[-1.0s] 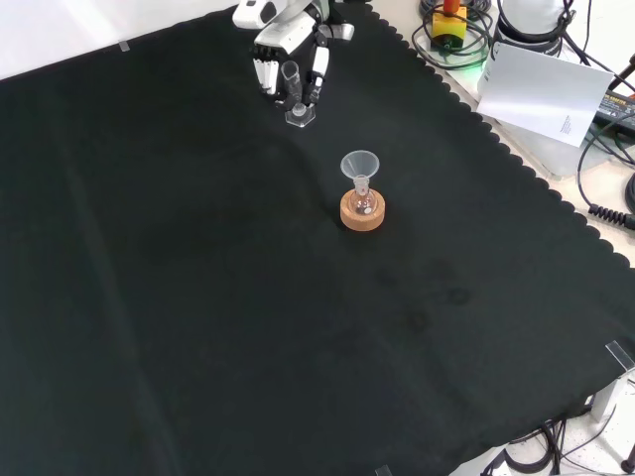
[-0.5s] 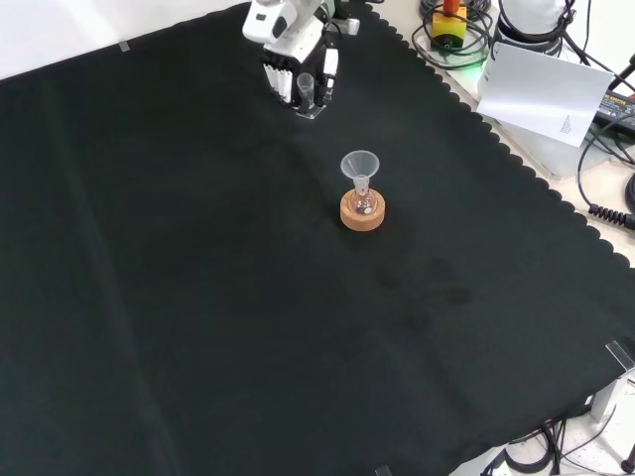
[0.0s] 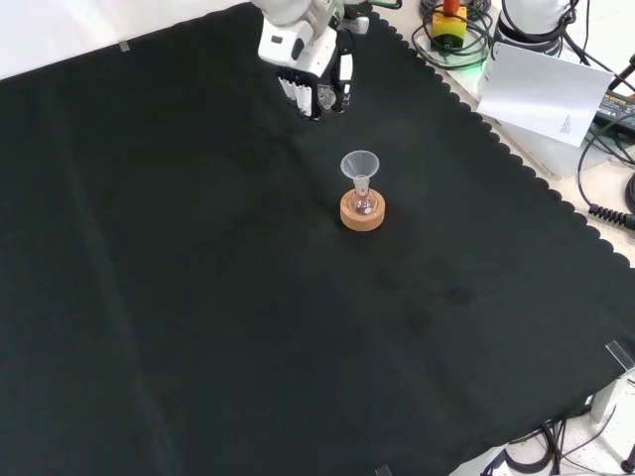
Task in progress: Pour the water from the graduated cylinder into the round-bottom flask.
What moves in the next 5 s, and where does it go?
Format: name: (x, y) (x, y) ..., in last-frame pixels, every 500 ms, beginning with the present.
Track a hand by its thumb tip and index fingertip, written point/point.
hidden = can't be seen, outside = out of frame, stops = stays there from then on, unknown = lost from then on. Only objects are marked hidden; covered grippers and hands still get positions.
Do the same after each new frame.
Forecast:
clear graduated cylinder: (323, 98) (337, 103) (340, 110) (342, 116) (347, 117) stops
five-fingered robot hand: (339, 105)/(314, 116) (354, 107)/(330, 125) (358, 114)/(335, 133) (360, 120)/(336, 140) (364, 119)/(341, 141) (367, 117)/(345, 140) (366, 117)/(344, 139) (364, 116)/(342, 137) stops

